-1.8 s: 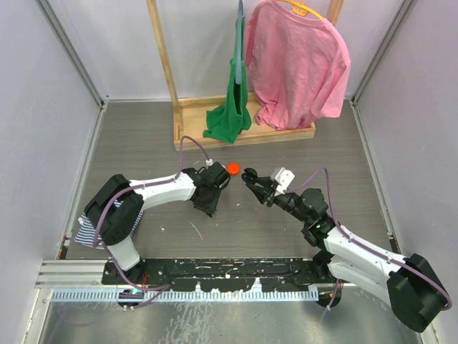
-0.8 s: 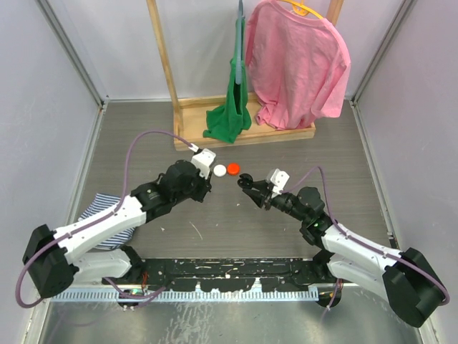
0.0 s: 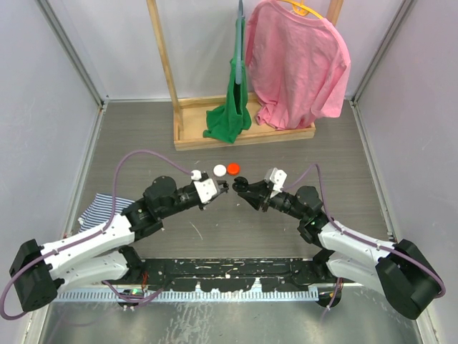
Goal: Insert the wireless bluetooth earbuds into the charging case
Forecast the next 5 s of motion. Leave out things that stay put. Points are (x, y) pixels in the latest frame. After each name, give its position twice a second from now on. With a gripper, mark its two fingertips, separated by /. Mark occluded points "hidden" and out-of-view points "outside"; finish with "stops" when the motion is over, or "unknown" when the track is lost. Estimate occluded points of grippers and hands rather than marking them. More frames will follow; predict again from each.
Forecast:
small black earbud: (227, 187) (236, 186) stops
robot's left gripper: (227, 183)/(228, 187) (236, 184)/(237, 189) (237, 182)/(238, 187) (238, 184)/(239, 189) (238, 184)/(239, 188) (237, 184)/(238, 190) (235, 187)/(237, 197) (226, 176)/(235, 194) (225, 174)/(239, 189) (220, 174)/(233, 186) (209, 169)/(225, 180)

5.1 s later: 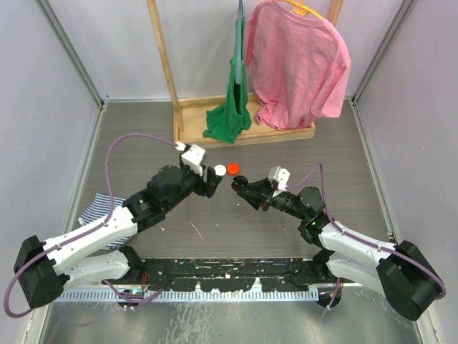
black round charging case: (240, 183) (237, 186) (236, 189) (235, 191) (235, 192) (234, 193) (232, 191) (230, 183) (227, 183) (224, 181) (224, 181)
robot's left gripper: (206, 167)/(222, 176) (209, 174)/(223, 177) (222, 178)/(232, 177) (232, 182)/(239, 180) (238, 183)/(243, 182) (238, 184)/(241, 184) (224, 178)/(232, 182) (175, 181)/(197, 183) (155, 189)/(181, 187) (152, 187)/(177, 184) (141, 186)/(166, 182)
robot's right gripper: (238, 191)/(241, 185) (236, 194)/(239, 188) (235, 197)/(237, 191) (234, 198)/(237, 192) (234, 198)/(236, 192) (234, 197)/(236, 191) (232, 195)/(235, 189) (231, 188)/(234, 185) (226, 188)/(230, 187) (228, 186)/(241, 184) (260, 173)/(283, 172)

